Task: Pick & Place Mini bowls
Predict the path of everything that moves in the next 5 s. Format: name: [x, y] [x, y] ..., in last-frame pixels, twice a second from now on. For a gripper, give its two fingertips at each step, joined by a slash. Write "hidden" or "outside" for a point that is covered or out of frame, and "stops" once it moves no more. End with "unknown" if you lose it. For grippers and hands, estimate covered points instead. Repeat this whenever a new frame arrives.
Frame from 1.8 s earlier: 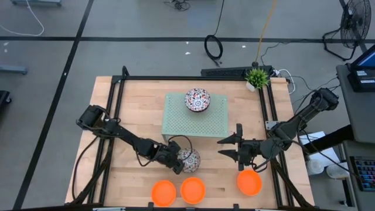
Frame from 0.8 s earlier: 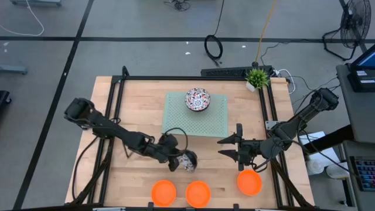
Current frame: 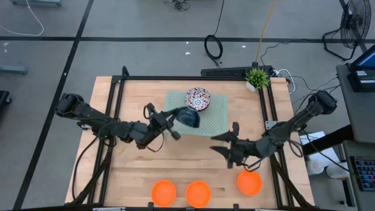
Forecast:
patterned bowl with blue exterior: [188, 117] [190, 113] [191, 109] [195, 106] [199, 106] [193, 90] [189, 78] [199, 77] [207, 79] [206, 81] [202, 84]
robot's left gripper: [179, 107]/[180, 108] [183, 102]/[183, 103] [183, 102]/[184, 102] [188, 109]/[190, 112] [190, 124]/[191, 127] [188, 135]/[189, 139] [185, 139]/[185, 143] [151, 139]/[150, 143] [145, 126]/[145, 130] [132, 116]/[132, 120] [137, 121]/[136, 125]
robot's right gripper: [210, 146]/[211, 138] [196, 130]/[201, 121] [199, 109]/[205, 103] [205, 98]/[205, 98] [207, 98]/[207, 98] [203, 77]/[203, 77] [192, 63]/[192, 63] [202, 65]/[202, 65] [215, 66]/[215, 66] [205, 73]/[205, 73] [195, 76]/[195, 76]

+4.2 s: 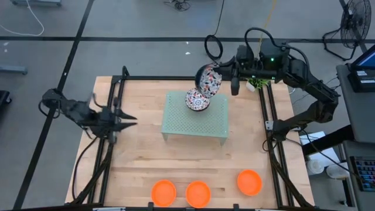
patterned bowl with blue exterior: [208, 80] [204, 83] [201, 86] [201, 91] [199, 95] stops
robot's right gripper: [214, 68]/[214, 68] [198, 78]/[198, 78] [196, 73]/[196, 73] [204, 84]/[204, 84] [199, 86]/[199, 86] [199, 87]/[199, 87] [199, 84]/[200, 82] [197, 88]/[197, 87] [187, 89]/[187, 89] [188, 92]/[188, 92] [217, 128]/[217, 128]

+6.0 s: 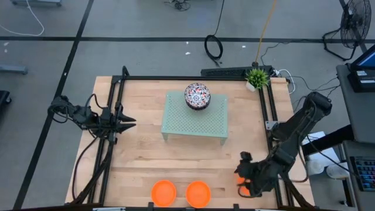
orange mini bowl: [249, 182] [250, 182] [246, 181] [242, 180] [238, 178] [235, 174] stops
robot's right gripper: [237, 186]/[234, 174] [250, 179]/[253, 171] [251, 178]/[256, 172] [238, 180]/[241, 175] [233, 173]/[234, 166] [227, 167]/[225, 160] [237, 169]/[235, 163] [236, 186]/[231, 178] [238, 165]/[240, 157] [240, 165]/[242, 159] [241, 167]/[245, 162]

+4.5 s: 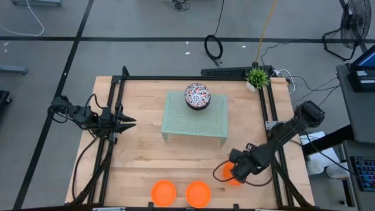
orange mini bowl: [234, 173] [234, 173] [235, 173] [235, 175] [234, 182] [225, 182] [216, 182] [202, 163] [189, 145] [187, 124] [186, 114]
robot's left gripper: [137, 121]/[136, 125] [137, 121]/[136, 125] [137, 121]/[136, 125] [137, 121]/[136, 125] [137, 121]/[136, 125] [137, 121]/[136, 125] [137, 121]/[136, 125] [137, 121]/[136, 124] [138, 138]/[137, 142] [151, 141]/[150, 145] [151, 121]/[152, 125]
robot's right gripper: [240, 165]/[242, 159] [241, 167]/[245, 162] [241, 170]/[245, 166] [239, 173]/[243, 170] [237, 176]/[237, 175] [228, 183]/[228, 183] [214, 172]/[214, 172] [208, 178]/[208, 178] [197, 135]/[197, 135] [196, 116]/[196, 116] [196, 106]/[196, 106]

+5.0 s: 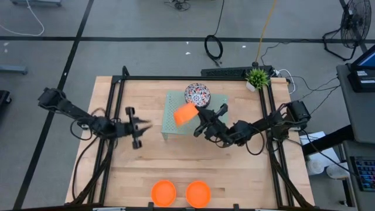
orange mini bowl: [186, 114] [189, 106] [189, 104] [186, 105] [174, 104] [171, 102] [176, 107] [176, 114] [176, 117] [177, 119] [178, 120]
robot's left gripper: [151, 121]/[152, 125] [177, 118]/[179, 122] [178, 108]/[184, 117] [174, 101]/[179, 106] [168, 104]/[168, 105] [152, 90]/[152, 91] [176, 98]/[176, 98] [169, 102]/[169, 102] [169, 109]/[170, 109] [169, 112]/[171, 114] [169, 97]/[171, 103]
robot's right gripper: [196, 106]/[196, 106] [198, 100]/[198, 100] [203, 97]/[203, 97] [198, 103]/[198, 103] [193, 140]/[196, 132] [209, 140]/[216, 130] [219, 131]/[227, 121] stops

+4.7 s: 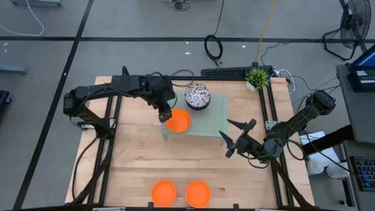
orange mini bowl: [198, 194] [198, 194] [198, 194] [198, 194] [198, 194] [199, 194] [204, 192] [206, 194] [206, 187] [198, 141] [194, 123]
robot's left gripper: [170, 108]/[171, 111] [163, 108]/[162, 114] [151, 150]/[149, 155] [136, 189]/[134, 194] [133, 200]/[131, 204] [133, 200]/[130, 204] [133, 200]/[130, 205] [133, 200]/[131, 205] [155, 176]/[154, 180] [175, 148]/[176, 153] [181, 129]/[186, 141]
robot's right gripper: [220, 130]/[227, 120] [220, 133]/[227, 123] [216, 168]/[216, 154] [203, 204]/[201, 190] [198, 197]/[198, 184] [201, 183]/[203, 172] [206, 185]/[207, 181] [209, 193]/[209, 193] [205, 175]/[205, 175] [201, 127]/[201, 127] [199, 116]/[199, 116]

